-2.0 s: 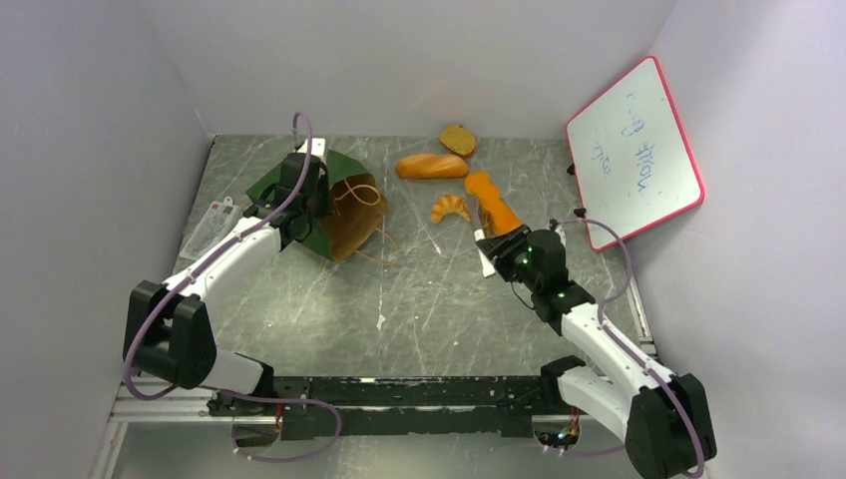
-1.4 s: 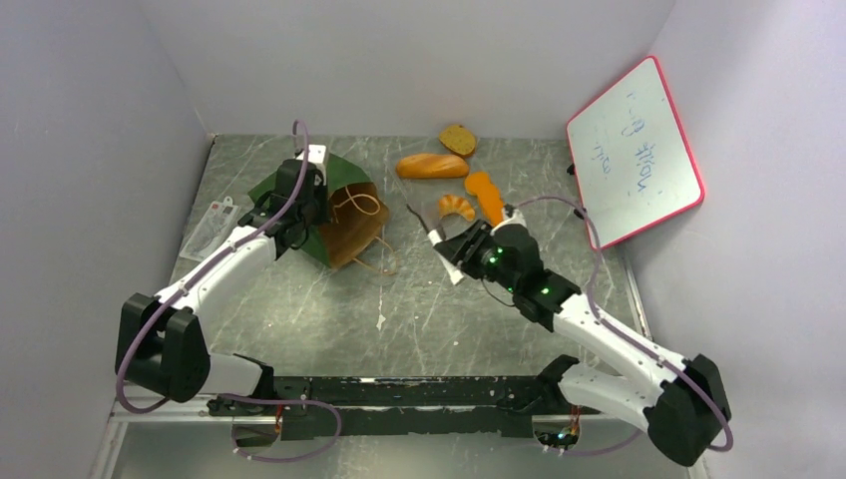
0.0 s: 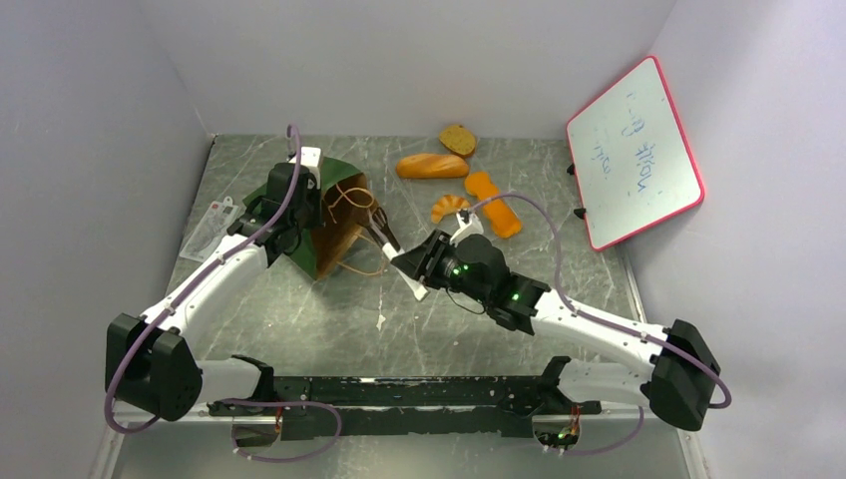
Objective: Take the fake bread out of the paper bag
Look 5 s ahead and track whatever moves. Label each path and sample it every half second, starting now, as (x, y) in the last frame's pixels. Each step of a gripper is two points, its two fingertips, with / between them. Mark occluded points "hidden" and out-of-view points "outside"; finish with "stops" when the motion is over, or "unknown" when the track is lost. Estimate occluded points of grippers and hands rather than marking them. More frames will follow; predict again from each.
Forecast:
metal tongs: (395, 253) (399, 258) (395, 259) (381, 258) (379, 251) (364, 252) (348, 252) (336, 251) (330, 246) stops
robot's right gripper: (394, 260)/(405, 264) (401, 268)/(412, 272) (398, 267)/(410, 271) (377, 265)/(388, 269) (385, 260)/(396, 264) (382, 268)/(393, 271) (357, 267)/(369, 270) (340, 259)/(352, 262) (334, 253)/(347, 256) (329, 247)/(342, 250) (334, 246)/(340, 247)

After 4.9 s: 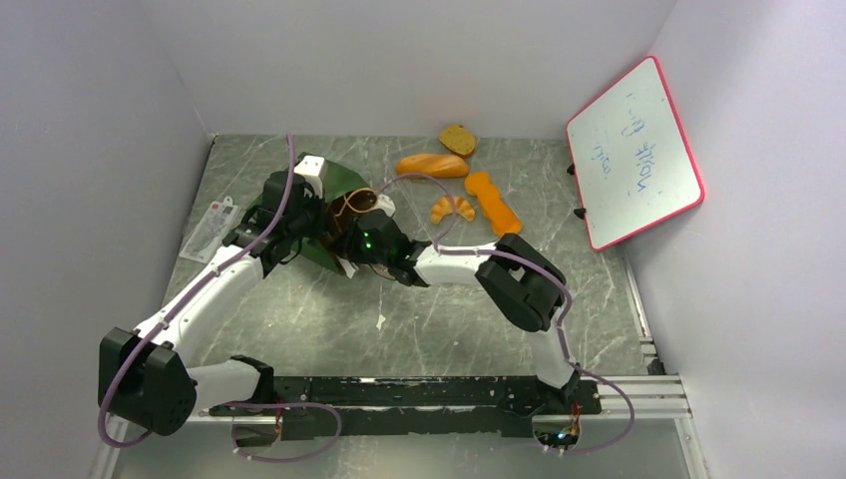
green paper bag: (315, 214) (317, 218) (317, 214) (317, 205) (316, 196) (316, 190) (315, 196) (314, 214) (314, 230) (319, 237) (325, 239)
metal tongs: (325, 241) (342, 243) (357, 247) (378, 249) (399, 250) (421, 247) (442, 232) (438, 230) (437, 228) (438, 225) (444, 219)
round pale bun: hidden hidden hidden (354, 200) (375, 199) (400, 196) (431, 186) stops
robot's left gripper: (326, 217)/(327, 217) (323, 217)/(324, 217) (321, 210)/(321, 210) (326, 201)/(326, 201) (327, 186)/(328, 186) (322, 183)/(322, 183) (321, 191)/(321, 191) (313, 213)/(313, 213) (302, 223)/(303, 223) (317, 238)/(318, 238) (325, 241)/(325, 241)
robot's right gripper: (333, 246)/(340, 247) (347, 251)/(353, 252) (362, 255)/(368, 256) (382, 261)/(388, 262) (404, 262)/(410, 263) (424, 261)/(431, 262) (443, 244)/(449, 247) (440, 237)/(446, 240) stops

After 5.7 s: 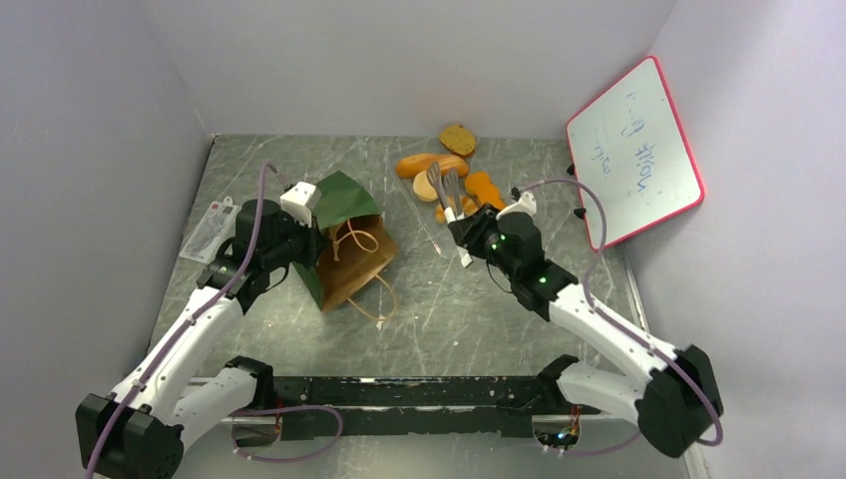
green paper bag: (334, 241) (339, 237) (339, 230) (338, 226) (340, 226) (342, 225) (342, 225) (342, 226) (340, 226) stops
metal tongs: (452, 212) (441, 247) (432, 272) (415, 285) (391, 280) (366, 270) (357, 260) (353, 255) (345, 252) (337, 254) (344, 253)
robot's right gripper: (451, 224)/(462, 229) (446, 256)/(455, 258) (438, 285)/(447, 286) (422, 298)/(431, 298) (396, 291)/(404, 293) (368, 272)/(377, 276) (364, 263)/(373, 270) (360, 262)/(368, 270) (351, 260)/(359, 269) (342, 261)/(349, 269) (348, 266)/(349, 267)

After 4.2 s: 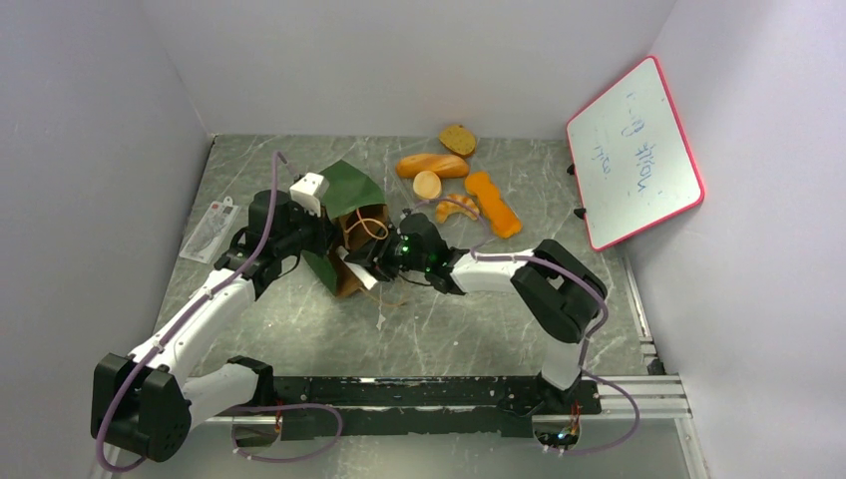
green paper bag: (338, 226) (336, 225) (333, 223) (329, 221) (316, 203) (321, 187) (327, 178) (333, 171) (335, 168) (334, 166) (331, 161)
metal tongs: (341, 251) (334, 255) (350, 252) (368, 248) (402, 238) (442, 234) (457, 238) (465, 242) (470, 243) stops
flat oval orange bread: hidden hidden hidden (340, 226) (370, 205) (427, 201) (447, 208) (459, 215) (465, 219) stops
robot's left gripper: (341, 230)/(341, 230) (341, 230)/(341, 230) (334, 227)/(334, 227) (324, 221)/(324, 221) (317, 198)/(317, 198) (314, 180)/(315, 180) (318, 166)/(318, 166) (318, 165)/(319, 165) (319, 165)/(320, 165) (318, 164)/(318, 164) (311, 157)/(311, 156)
robot's right gripper: (347, 258)/(355, 268) (342, 265)/(344, 267) (357, 260)/(358, 263) (375, 259)/(377, 262) (408, 250)/(411, 253) (446, 247)/(450, 250) (470, 255)/(476, 258) (466, 258)/(476, 262) (466, 256)/(477, 261) (472, 254)/(484, 261) (475, 254)/(487, 260)

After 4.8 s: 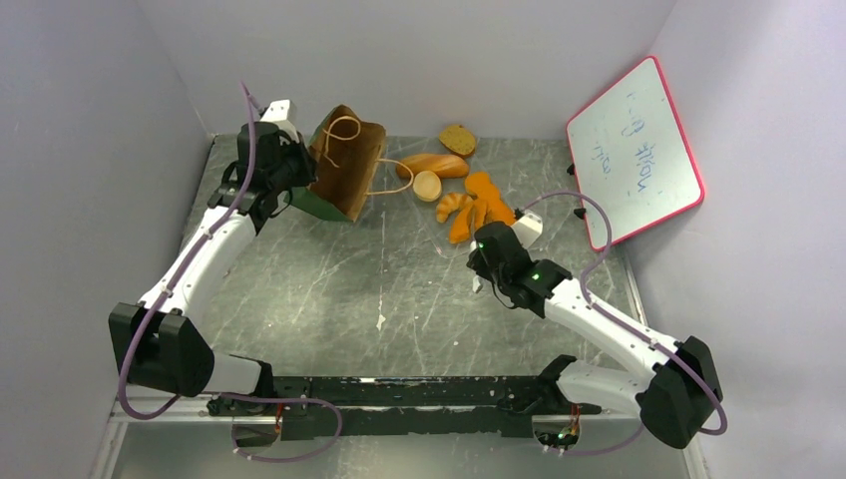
green paper bag: (333, 165) (329, 154) (324, 144) (323, 152) (323, 171) (321, 179) (319, 182) (315, 188) stops
metal tongs: (475, 241) (478, 241) (481, 242) (482, 239) (468, 235) (428, 240) (402, 253) (397, 256) stops
robot's left gripper: (316, 163)/(316, 163) (302, 141)/(302, 141) (299, 136)/(300, 136) (300, 156)/(300, 156) (300, 179)/(301, 179) (298, 179)/(298, 178) (296, 180)/(296, 179) (295, 185)/(297, 179) (289, 188)/(293, 176) (284, 191)/(291, 174) (272, 186)/(282, 168)
robot's right gripper: (474, 254)/(486, 261) (475, 253)/(488, 260) (481, 254)/(493, 261) (481, 251)/(494, 258) (470, 240)/(484, 245) (421, 251)/(436, 251) (398, 262)/(412, 260) (396, 272)/(409, 269) (388, 272)/(403, 269) stops

